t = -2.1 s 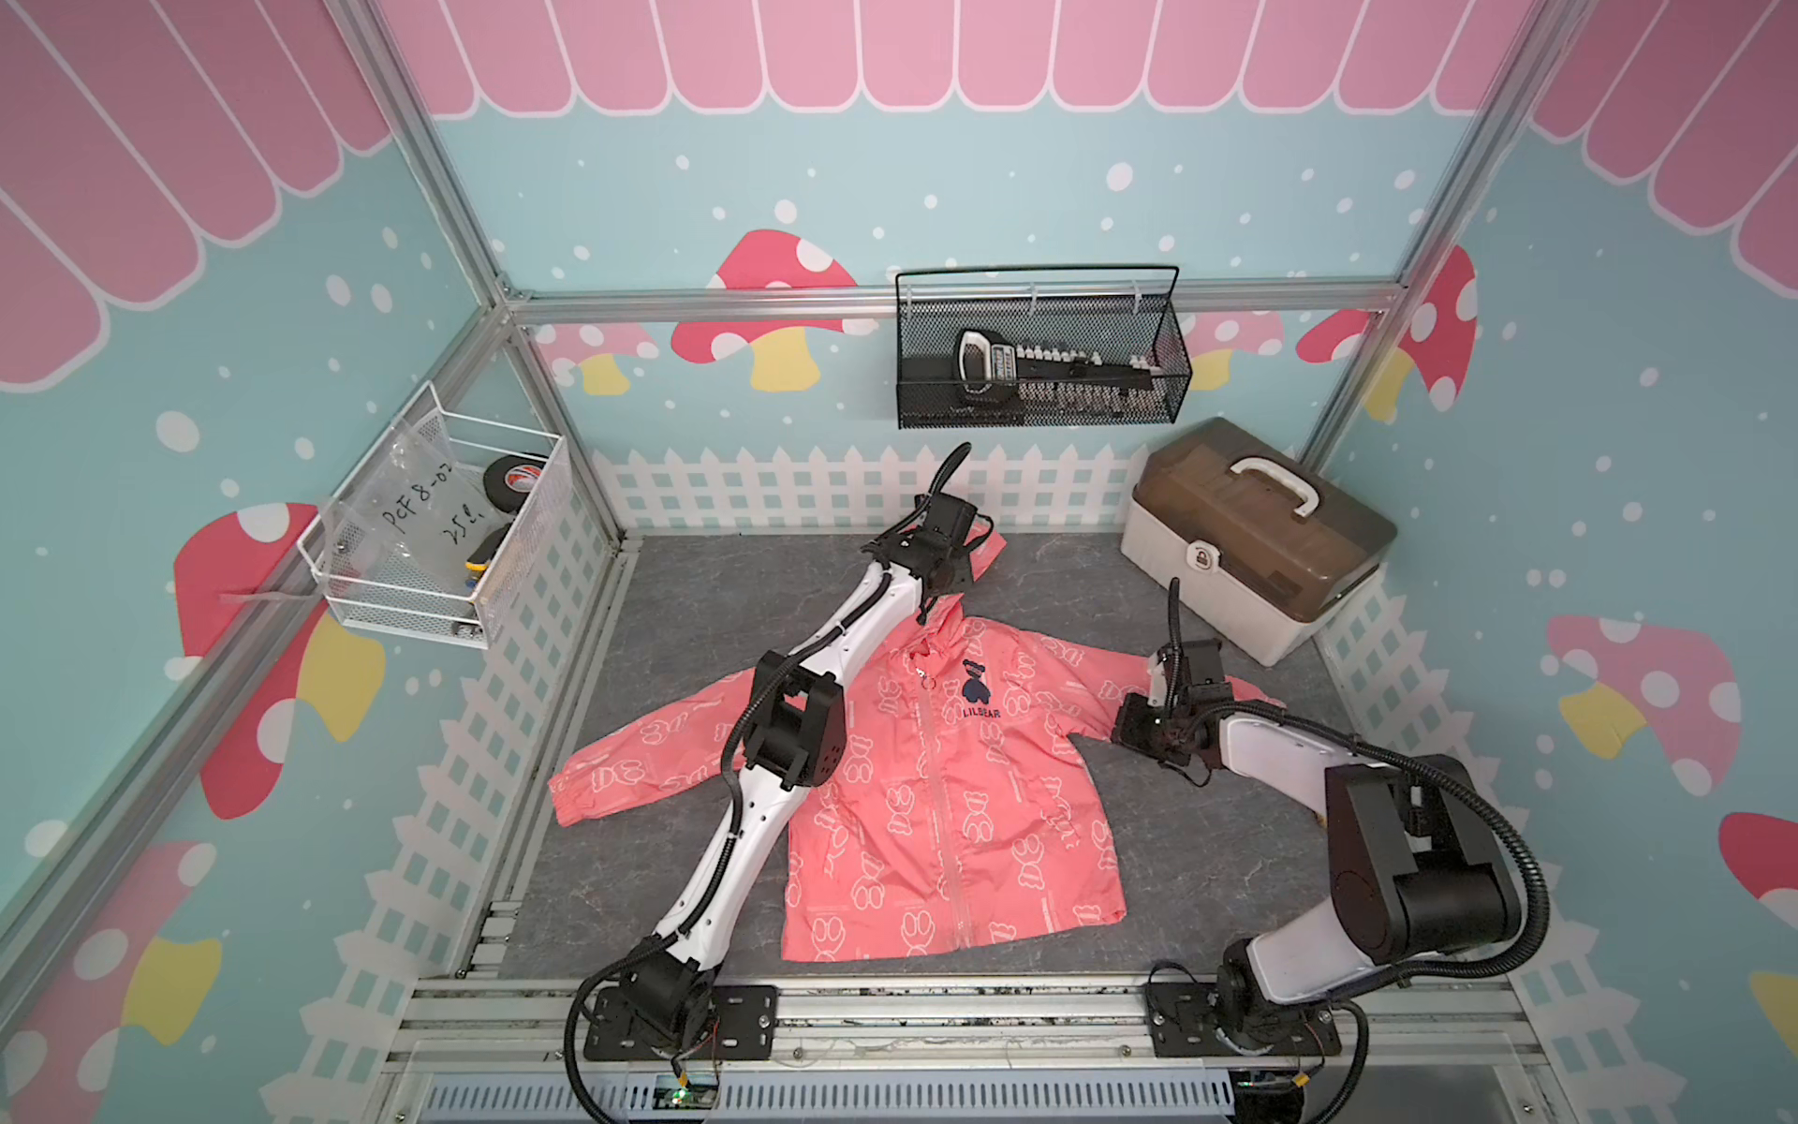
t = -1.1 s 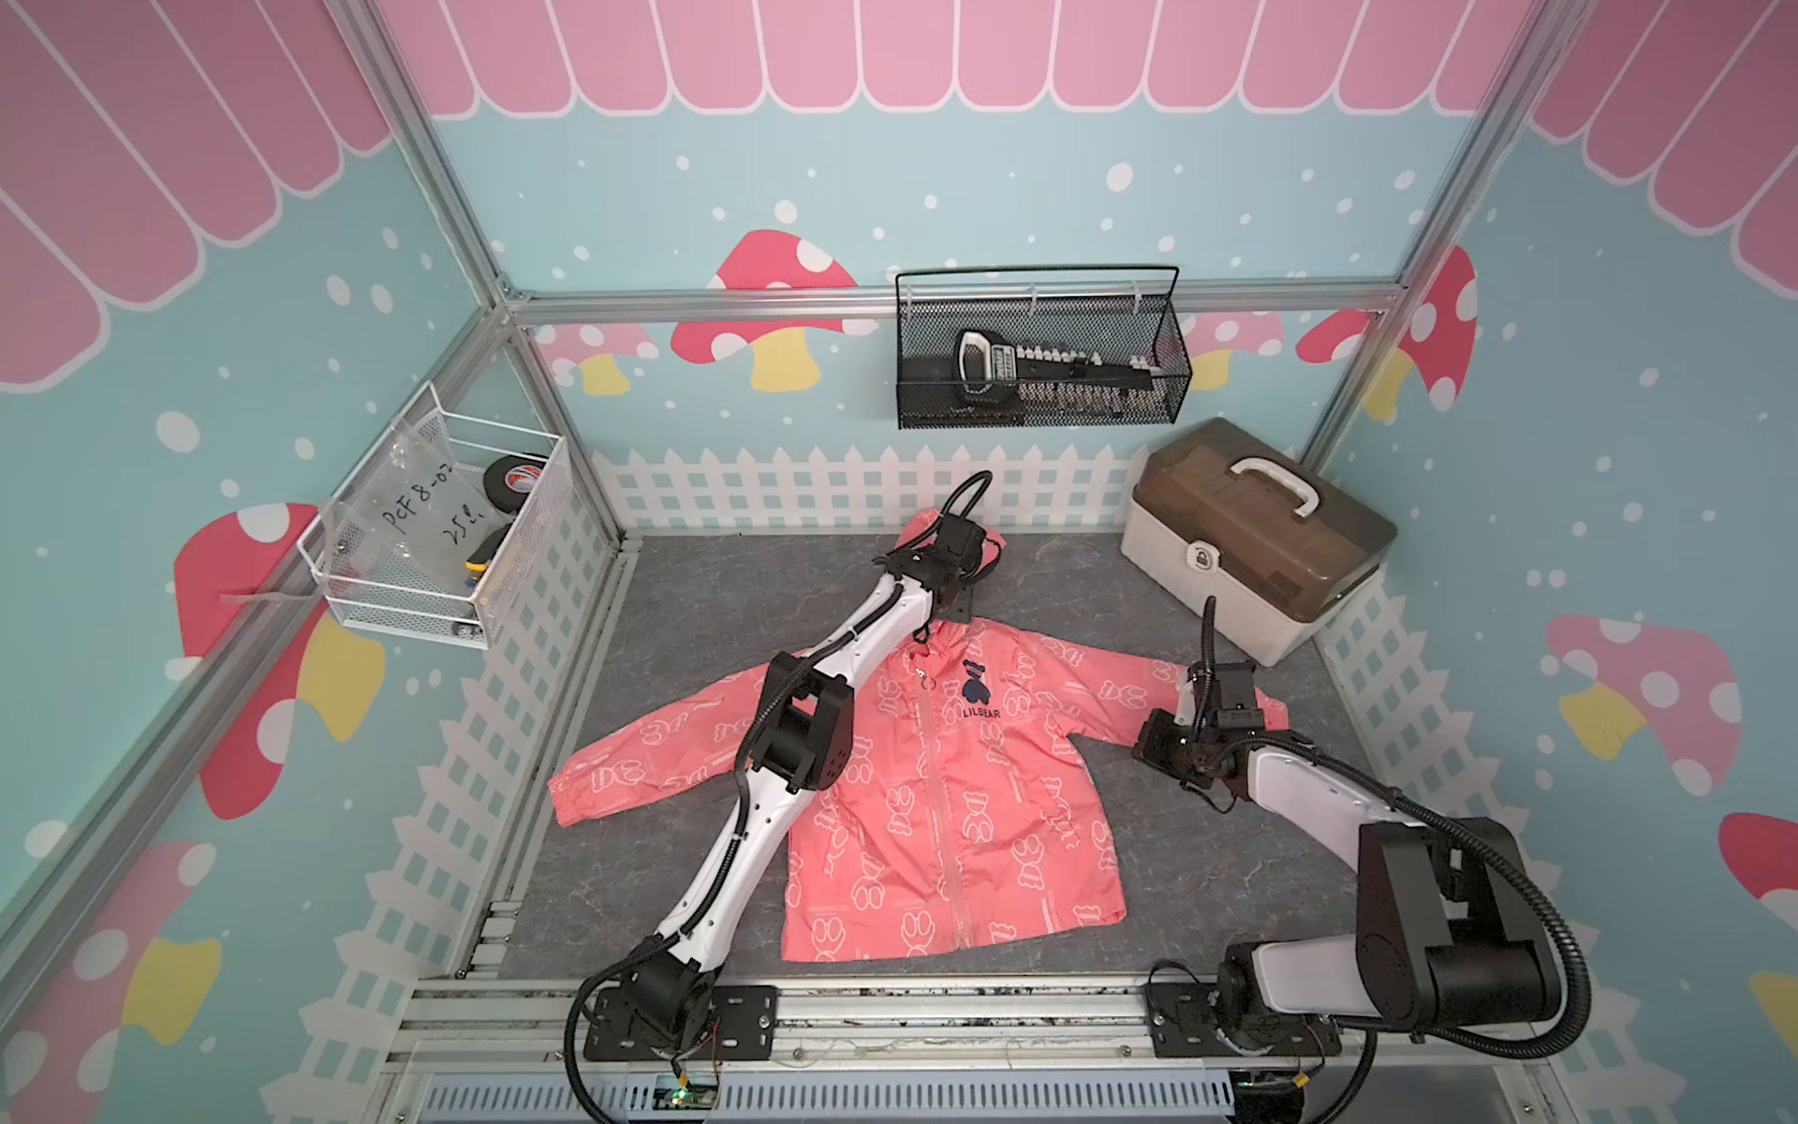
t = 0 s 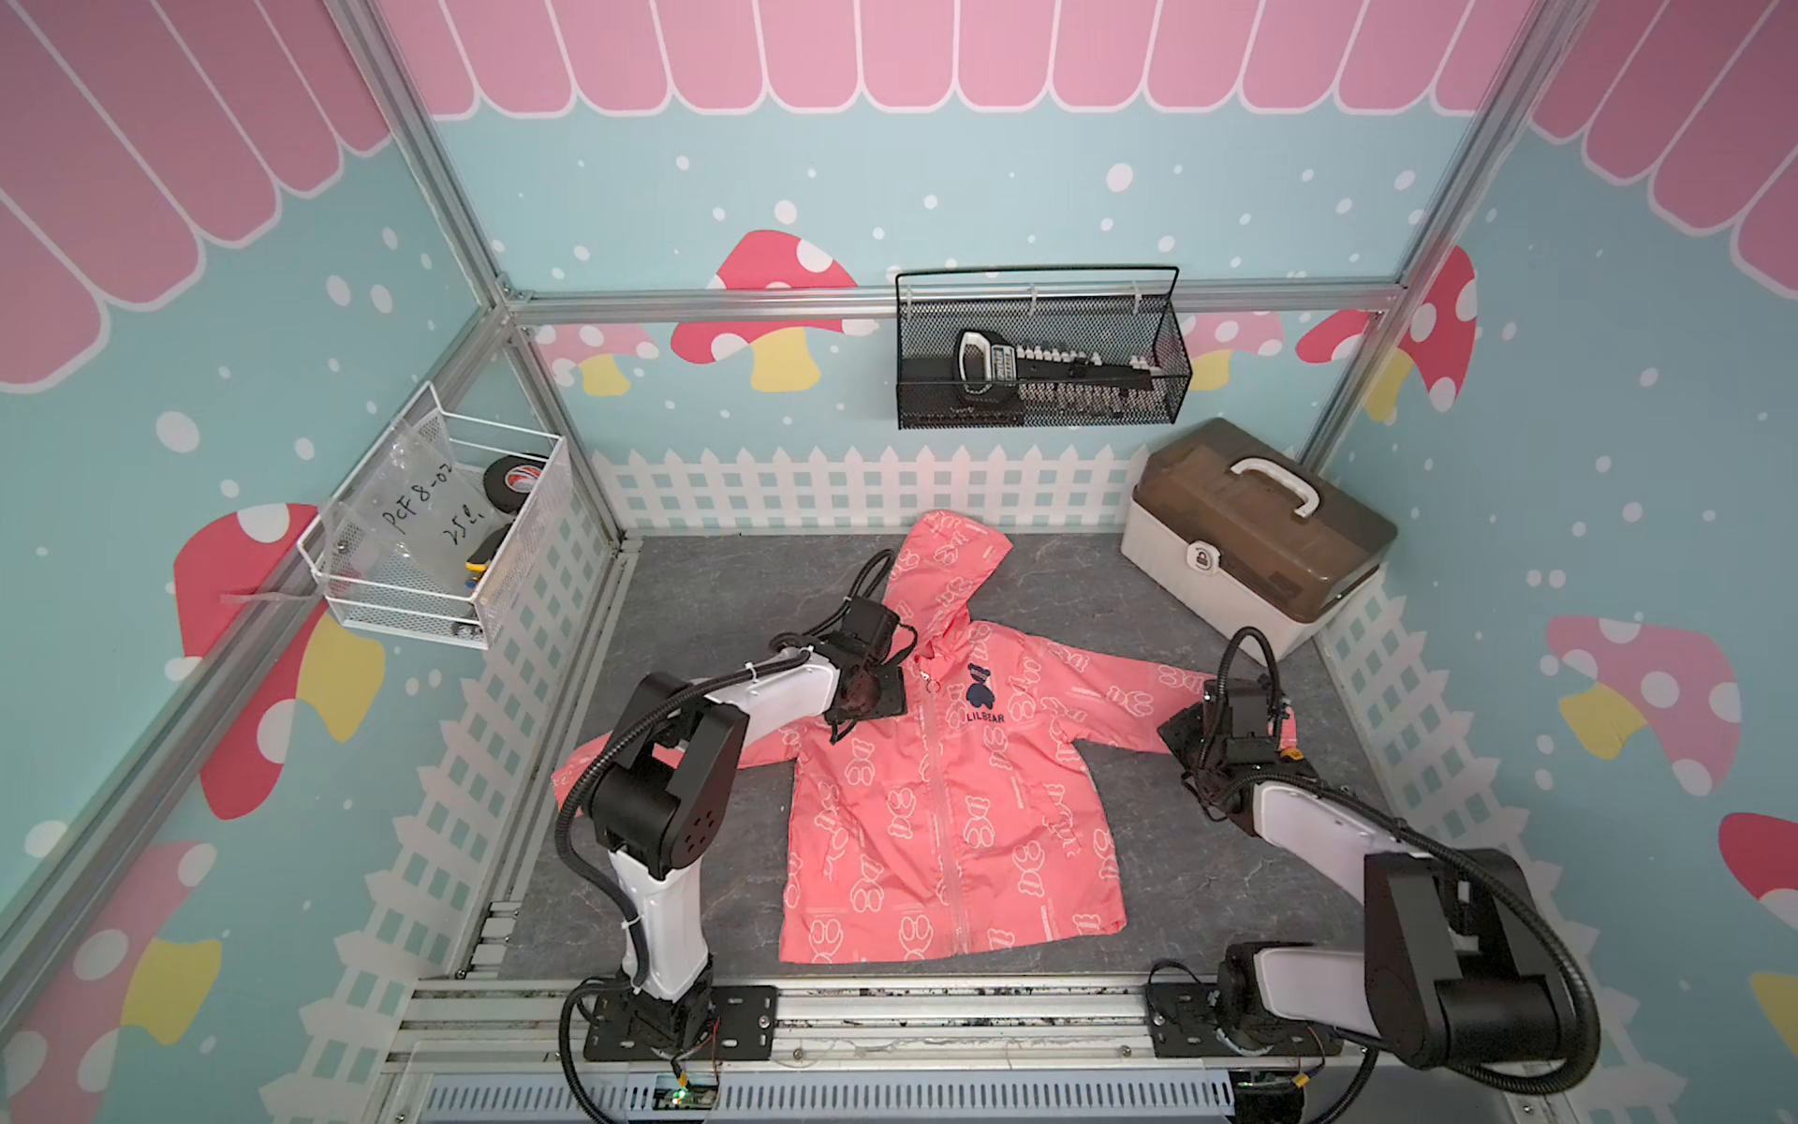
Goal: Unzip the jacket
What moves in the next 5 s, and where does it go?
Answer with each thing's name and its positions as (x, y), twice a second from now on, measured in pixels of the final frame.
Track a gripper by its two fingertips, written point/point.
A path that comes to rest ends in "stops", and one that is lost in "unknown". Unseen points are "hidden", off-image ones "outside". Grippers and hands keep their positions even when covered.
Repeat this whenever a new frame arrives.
pink hooded jacket: (927, 764) (950, 779) (955, 784) (954, 803) (948, 820) stops
robot's left gripper: (858, 706)/(900, 699) (874, 738)/(911, 729) (871, 742)/(908, 732) (869, 753)/(897, 746) (872, 750)/(917, 748) (966, 651)/(1009, 667) (978, 637)/(1017, 656) (975, 647)/(1013, 666) (988, 634)/(1027, 653) stops
robot's right gripper: (1183, 730)/(1184, 732) (1108, 685)/(1141, 699) (1018, 690)/(1058, 681) (1062, 740)/(1064, 740) (1074, 746)/(1117, 741) (1141, 683)/(1188, 684) (1138, 704)/(1187, 704) (1135, 710)/(1185, 710) (1132, 720)/(1180, 720) (1127, 735)/(1174, 737) (1123, 759)/(1166, 762)

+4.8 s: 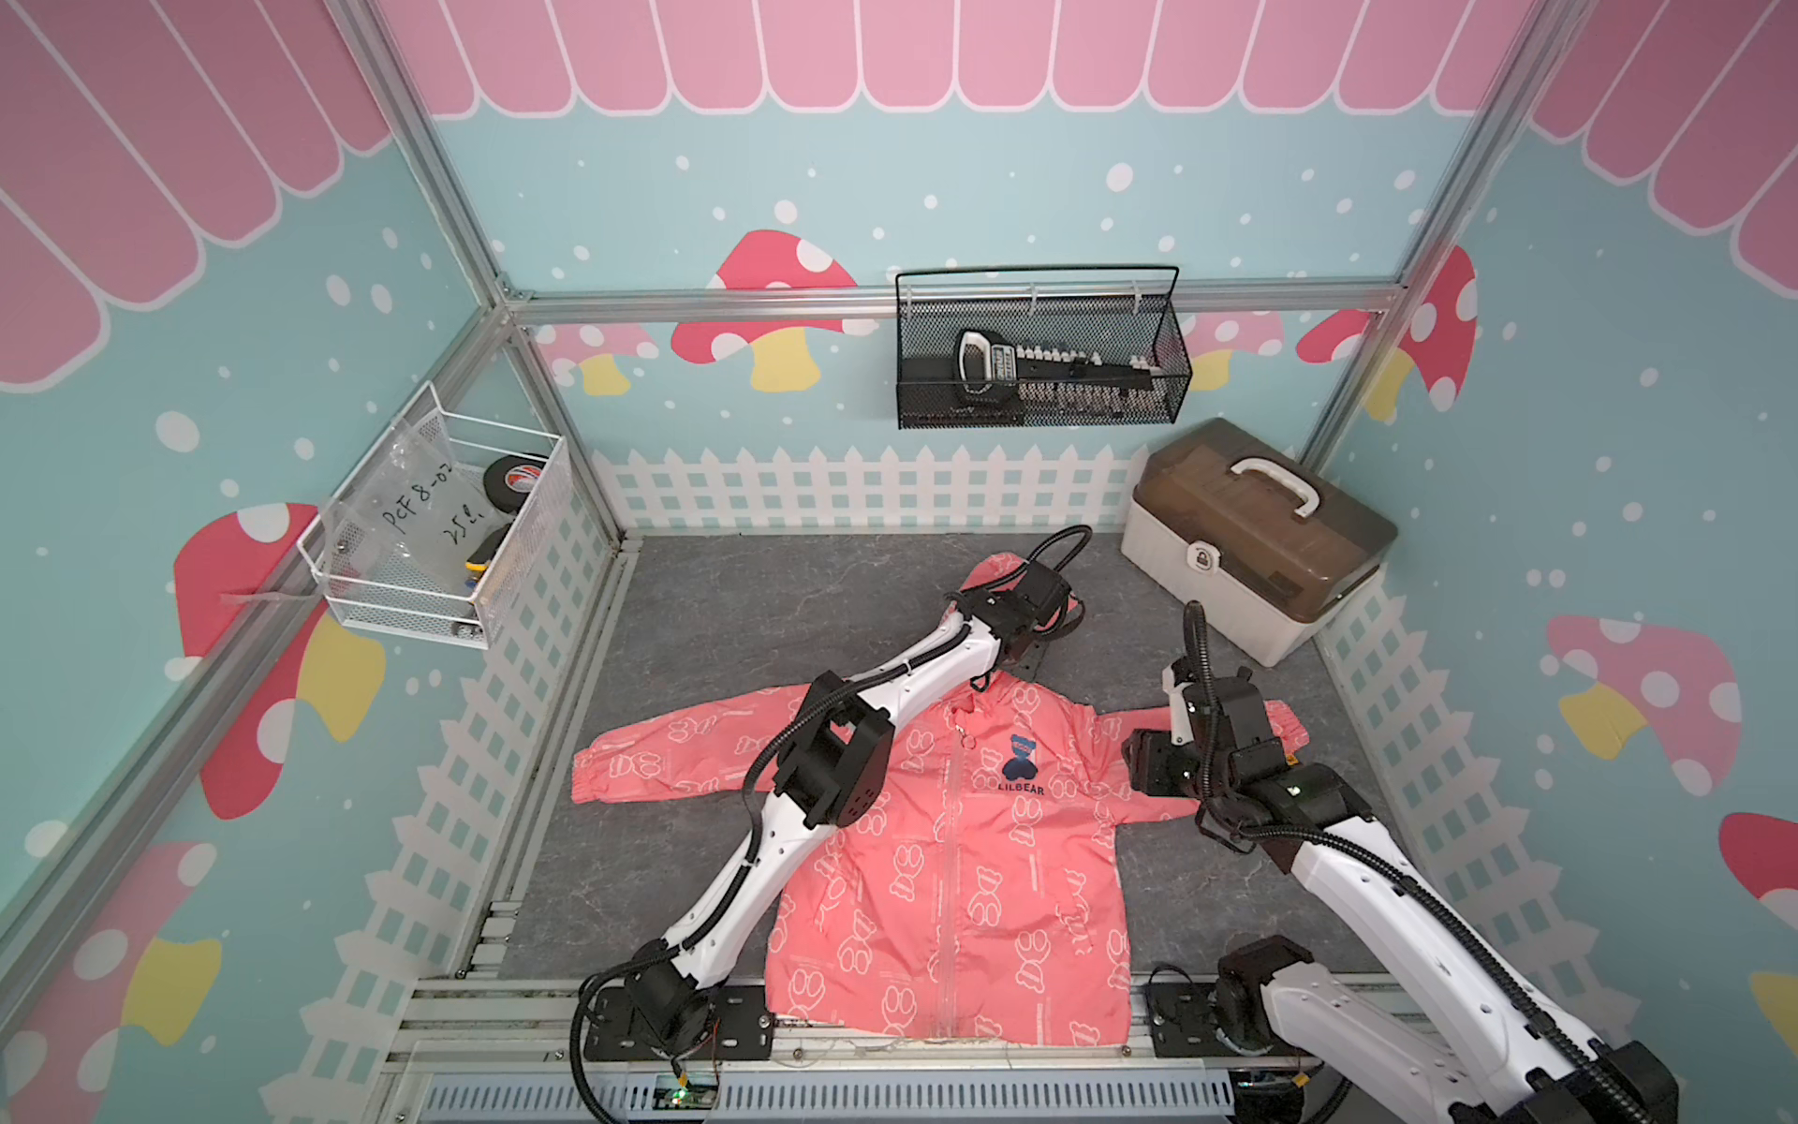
pink hooded jacket: (944, 823) (944, 823) (933, 812) (933, 812) (931, 810) (930, 809) (923, 796) (902, 782) (889, 777) stops
robot's left gripper: (991, 642)/(1027, 659) (991, 643)/(1016, 655) (978, 635)/(995, 642) (973, 632)/(990, 639) (964, 624)/(979, 629) (955, 612)/(956, 612) (909, 573)/(910, 573) (828, 591)/(829, 591) (764, 611)/(799, 589) (817, 550)/(863, 537) (834, 590)/(886, 559)
robot's right gripper: (1125, 747)/(1171, 750) (1124, 762)/(1164, 765) (1120, 767)/(1157, 771) (1117, 770)/(1153, 773) (1113, 774)/(1149, 777) (1113, 773)/(1148, 776) (1107, 771)/(1142, 774) (1072, 745)/(1105, 748) (1063, 739)/(1101, 740) (1020, 701)/(1056, 695) (1013, 697)/(1051, 690)

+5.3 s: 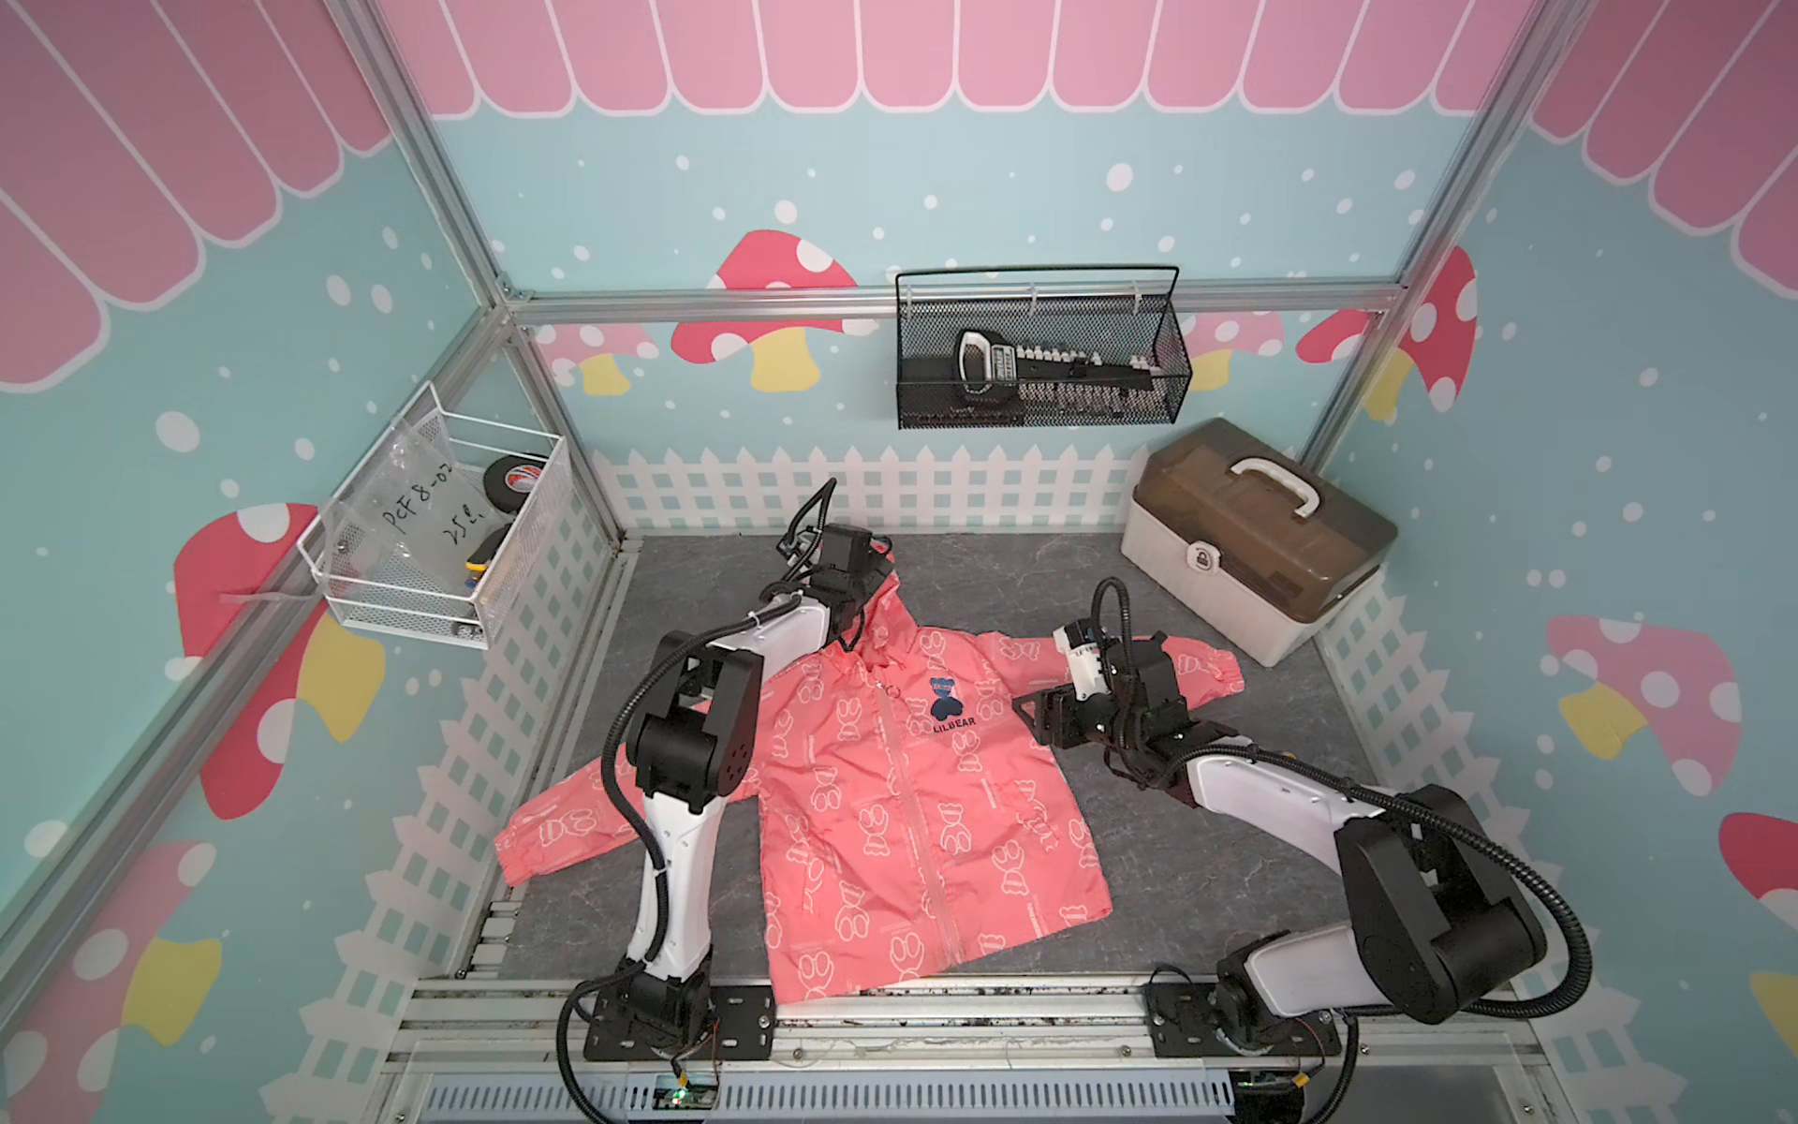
robot's left gripper: (839, 601)/(874, 557) (834, 555)/(835, 552) (820, 619)/(840, 571) (843, 562)/(850, 507) (851, 562)/(850, 521) (816, 542)/(816, 541) (839, 600)/(839, 600) (841, 586)/(841, 586) (841, 582)/(842, 581) (840, 555)/(840, 555) (840, 552)/(840, 551)
robot's right gripper: (1015, 703)/(1053, 694) (1012, 704)/(1048, 694) (972, 630)/(1015, 609) (968, 648)/(1007, 626) (981, 657)/(1022, 629) (975, 642)/(1017, 624) (944, 604)/(984, 580) (912, 589)/(928, 537) (888, 623)/(887, 601) (879, 608)/(878, 576) (861, 613)/(861, 605)

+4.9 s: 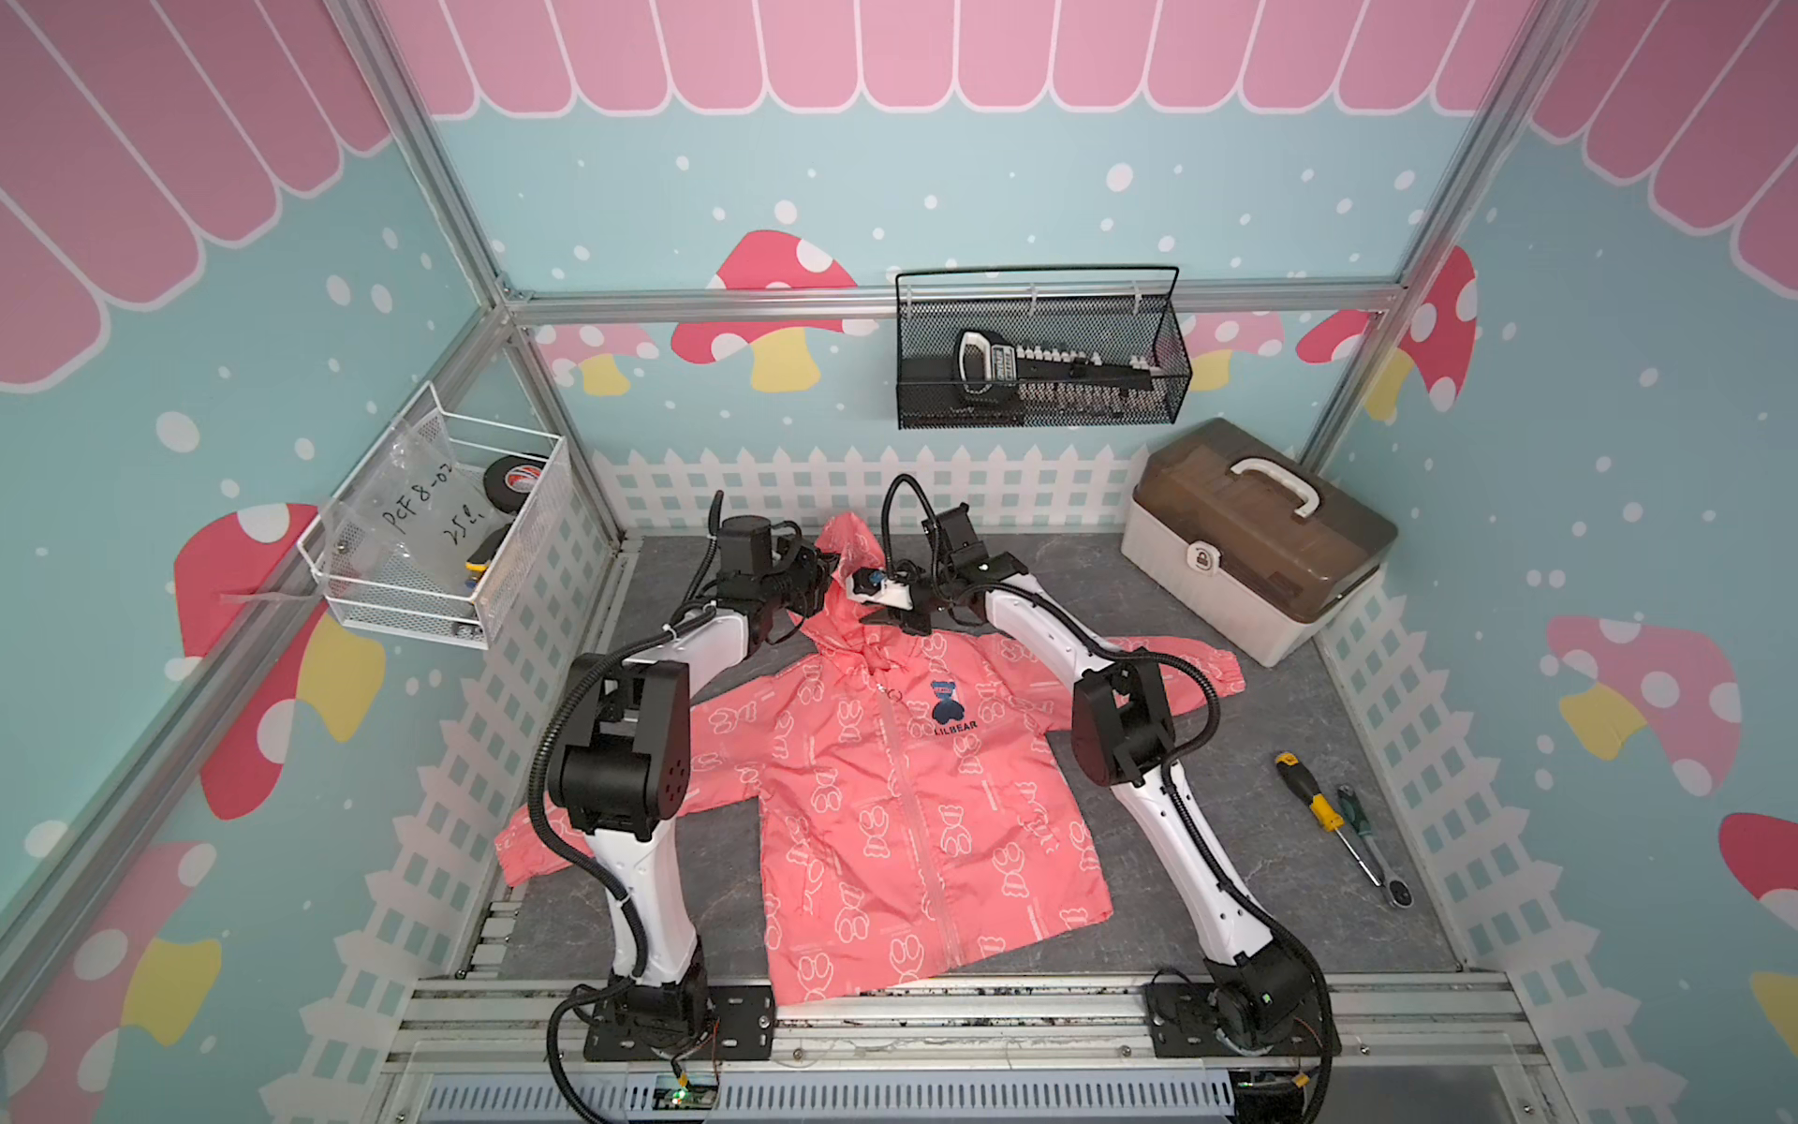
robot's left gripper: (840, 556)/(840, 556) (839, 552)/(839, 551) (837, 572)/(841, 554) (831, 582)/(831, 581) (823, 613)/(825, 601) (823, 571)/(826, 562) (876, 589)/(896, 603) (877, 662)/(881, 681) (868, 653)/(871, 673) (868, 648)/(868, 671) (876, 660)/(875, 674)
robot's right gripper: (862, 619)/(861, 603) (874, 582)/(874, 580) (927, 594)/(928, 592) (940, 573)/(941, 571) (956, 605)/(960, 596) (968, 581)/(992, 556) (986, 653)/(1011, 623) (990, 664)/(1020, 629) (987, 673)/(1019, 632) stops

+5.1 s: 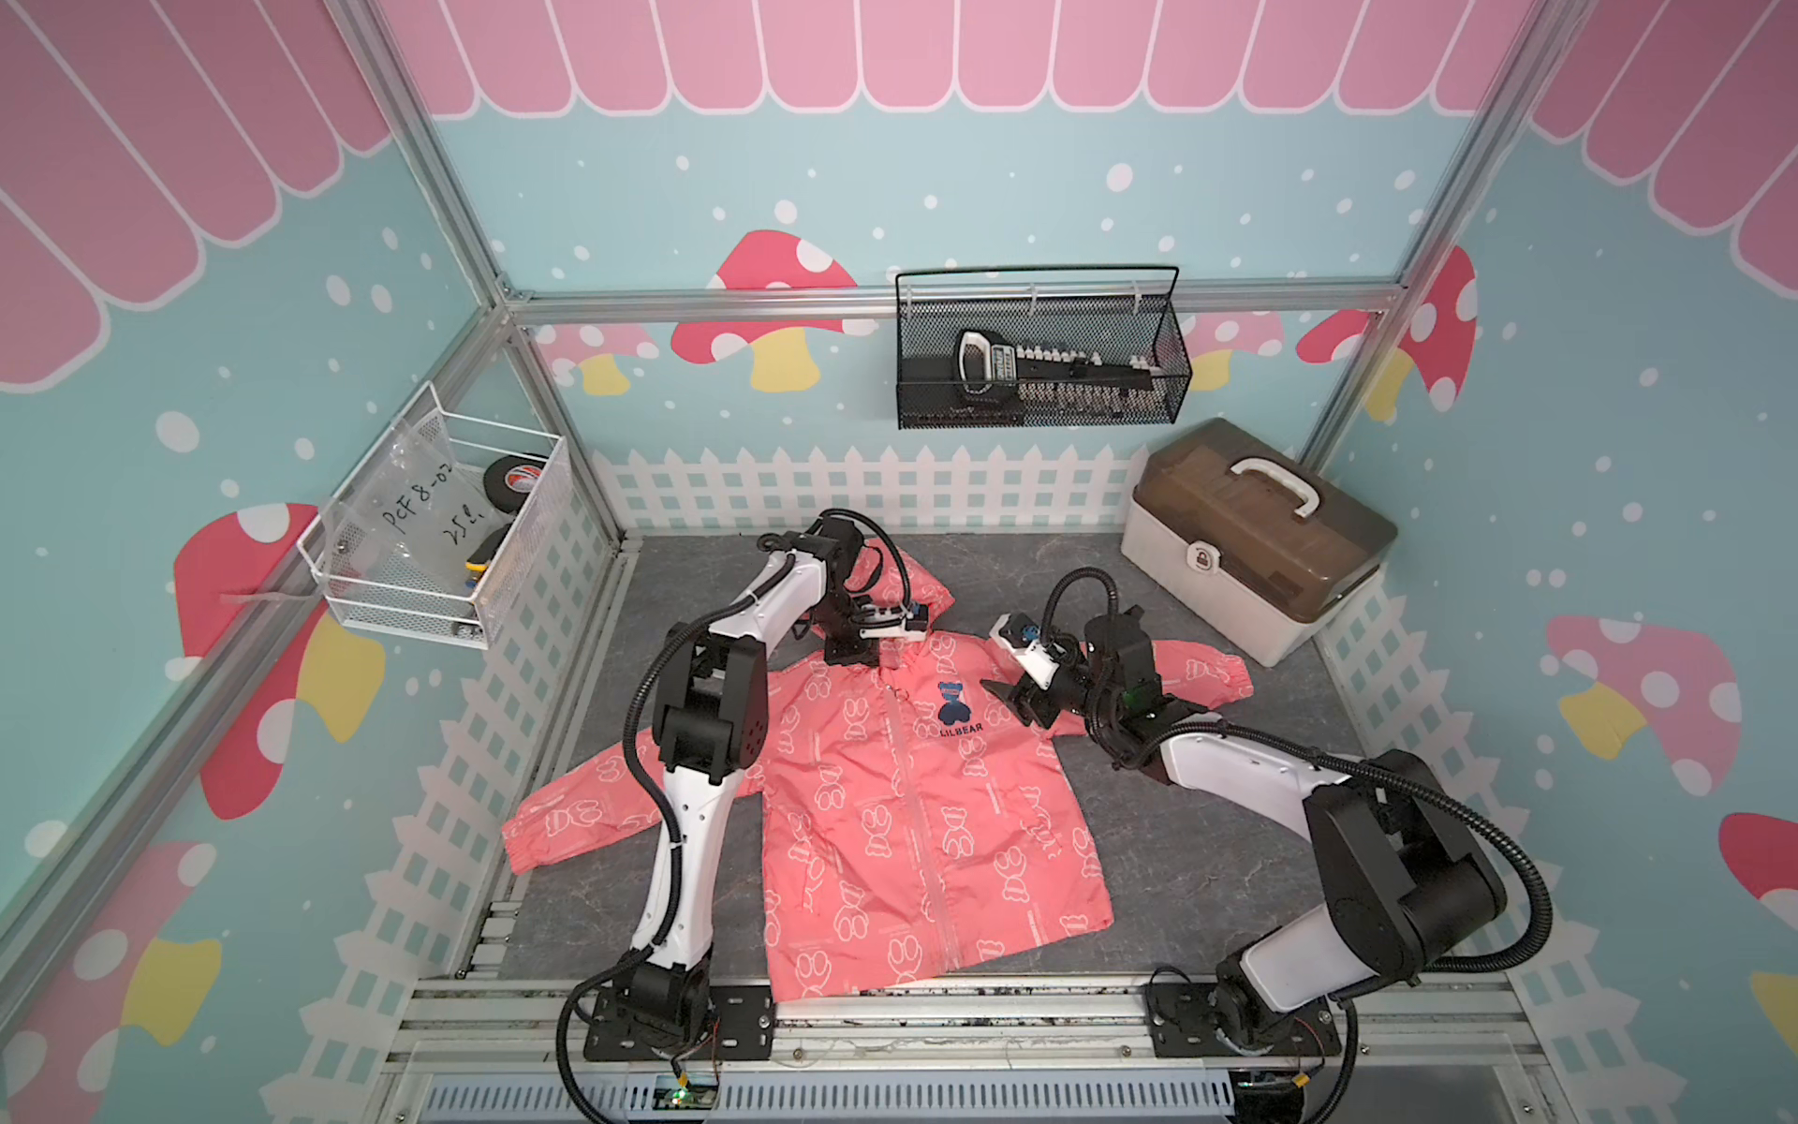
robot's right gripper: (983, 681)/(1011, 641) (983, 680)/(1010, 640) (982, 679)/(1010, 638) (979, 684)/(1006, 643) (976, 690)/(1001, 649) (977, 687)/(1001, 648) (946, 649)/(971, 615) (912, 664)/(942, 627) (894, 660)/(922, 620) (900, 648)/(924, 619) (902, 659)/(922, 636)

